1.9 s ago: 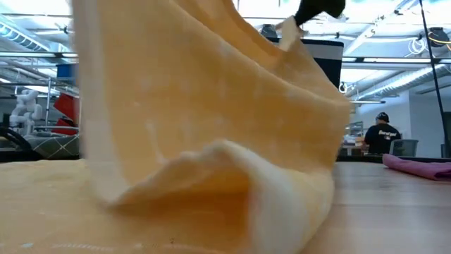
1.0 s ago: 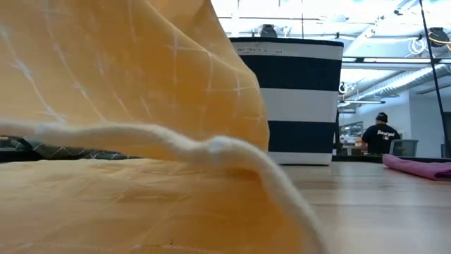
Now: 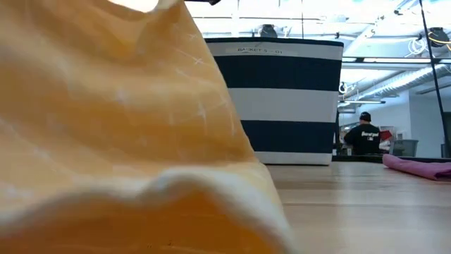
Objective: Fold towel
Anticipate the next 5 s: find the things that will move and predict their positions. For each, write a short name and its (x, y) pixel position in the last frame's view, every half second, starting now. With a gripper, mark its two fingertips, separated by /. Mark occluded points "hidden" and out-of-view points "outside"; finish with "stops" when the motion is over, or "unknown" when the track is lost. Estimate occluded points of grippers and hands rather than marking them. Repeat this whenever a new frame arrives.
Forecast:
orange checked towel: (123, 145) (123, 162) (123, 180) (123, 180) (126, 182) (128, 183) (139, 177) (176, 154) (188, 190) (180, 189) (180, 183)
robot's left gripper: outside outside outside outside outside (36, 42)/outside (35, 31)/outside (45, 37)/outside (109, 122)/(62, 105) (155, 118)/(138, 111) (166, 105)/(150, 95)
robot's right gripper: outside (168, 11)/(170, 14) (189, 29)/(188, 33) outside/(216, 10) outside (169, 185)/(128, 182) (150, 217)/(144, 213) (341, 61)/(338, 62) (326, 205)/(325, 205) (340, 224)/(339, 223) (255, 185)/(253, 184)

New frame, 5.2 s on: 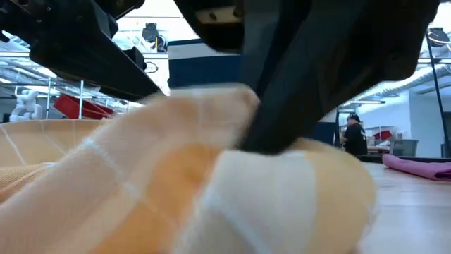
orange checked towel: (180, 180) (174, 183) (175, 162) (176, 123) (185, 103) (175, 103) (175, 108) (207, 120) (225, 127) stops
robot's left gripper: (166, 105)/(150, 95) (167, 103)/(151, 93) (175, 106)/(163, 97) (180, 108)/(171, 100) (185, 110)/(179, 101) (186, 105)/(179, 95) (185, 105)/(179, 94) (192, 113)/(188, 108) (199, 110)/(198, 107) (175, 82)/(173, 77) (120, 110)/(109, 109)
robot's right gripper: (235, 154)/(234, 153) (268, 173)/(268, 173) (286, 162)/(286, 162) (347, 5)/(347, 5) outside outside (321, 1)/(321, 1) (434, 28)/(407, 39) outside/(436, 130) outside/(409, 108) outside/(388, 63)

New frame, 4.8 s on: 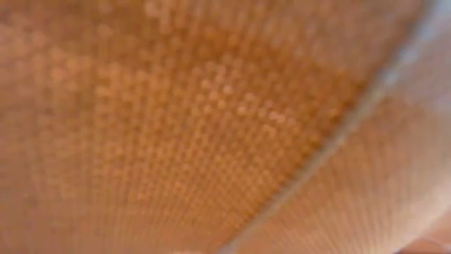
robot's left gripper: (133, 106)/(124, 100) (112, 132)/(102, 133) (123, 150)/(116, 149) (123, 153)/(123, 153) (132, 95)/(132, 95) (77, 104)/(77, 104) (63, 127)/(48, 135) (76, 113)/(63, 124) (100, 100)/(83, 103) (100, 128)/(74, 132) (105, 178)/(76, 190)
robot's right gripper: outside/(400, 79) outside/(366, 36) (415, 17)/(352, 53) (389, 35)/(340, 66) (415, 171)/(369, 181) (411, 184)/(367, 191) (411, 182)/(368, 191) (420, 178)/(374, 190) (343, 95)/(316, 116) (260, 122)/(260, 123) (246, 121)/(246, 124)

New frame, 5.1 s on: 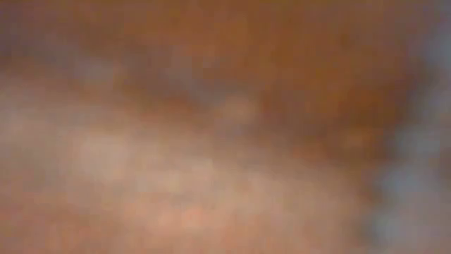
orange checked towel: (225, 127) (225, 127) (225, 127) (223, 131) (216, 142) (219, 173) (224, 193) (228, 191) (232, 189) stops
robot's left gripper: (110, 175)/(80, 187) (108, 176)/(77, 189) (106, 177)/(74, 190) (93, 180)/(58, 195) (89, 182)/(52, 197) (96, 180)/(63, 197) (114, 165)/(96, 183) (134, 110)/(127, 122) (95, 95)/(53, 89) (27, 110)/outside outside
robot's right gripper: (244, 126)/(244, 128) (228, 163)/(230, 161) (234, 169)/(234, 169) (242, 133)/(242, 133) (252, 137)/(252, 136) (280, 111)/(272, 115) (382, 103)/(349, 119) (367, 54)/(333, 74) (354, 53)/(313, 80) (373, 75)/(309, 91) (372, 97)/(304, 106)

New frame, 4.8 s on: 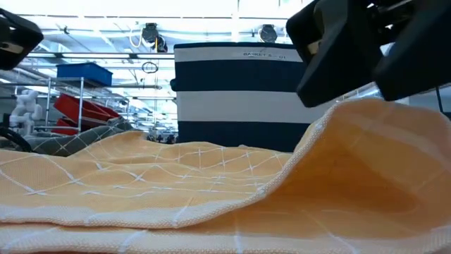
orange checked towel: (233, 189) (233, 190) (227, 186) (231, 190) (231, 190) (227, 193) (222, 196) stops
robot's left gripper: outside outside outside outside outside outside outside outside (47, 167)/(11, 176) (32, 200)/outside (43, 195)/outside
robot's right gripper: (372, 85)/(304, 97) (353, 122)/(310, 122) (335, 139)/(333, 139) (408, 133)/(408, 132) (409, 139)/(409, 139) (425, 139)/(425, 139) outside outside (374, 98)/(341, 99) (356, 220)/(325, 203) (341, 107)/(326, 104)

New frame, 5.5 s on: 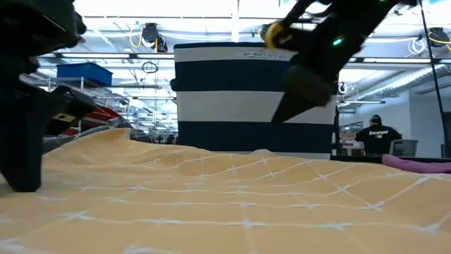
navy and white striped basket: (256, 104) (260, 101) (264, 99) stops
robot's left gripper: (20, 202)/outside (15, 203)/outside (14, 204)/outside (13, 205)/outside (20, 199)/outside (126, 117)/(111, 118) (129, 170)/(122, 174) (133, 164)/(126, 166) (129, 166)/(121, 170) (134, 134)/(126, 136) (43, 118)/(10, 113)
robot's right gripper: (273, 123)/(277, 116) (261, 151)/(266, 147) (286, 169)/(291, 164) (282, 151)/(288, 147) (272, 131)/(271, 137) (306, 191)/(299, 192) (309, 178)/(301, 177) (279, 154)/(278, 152) (277, 163)/(278, 158) (284, 122)/(281, 122) (347, 73)/(326, 90)

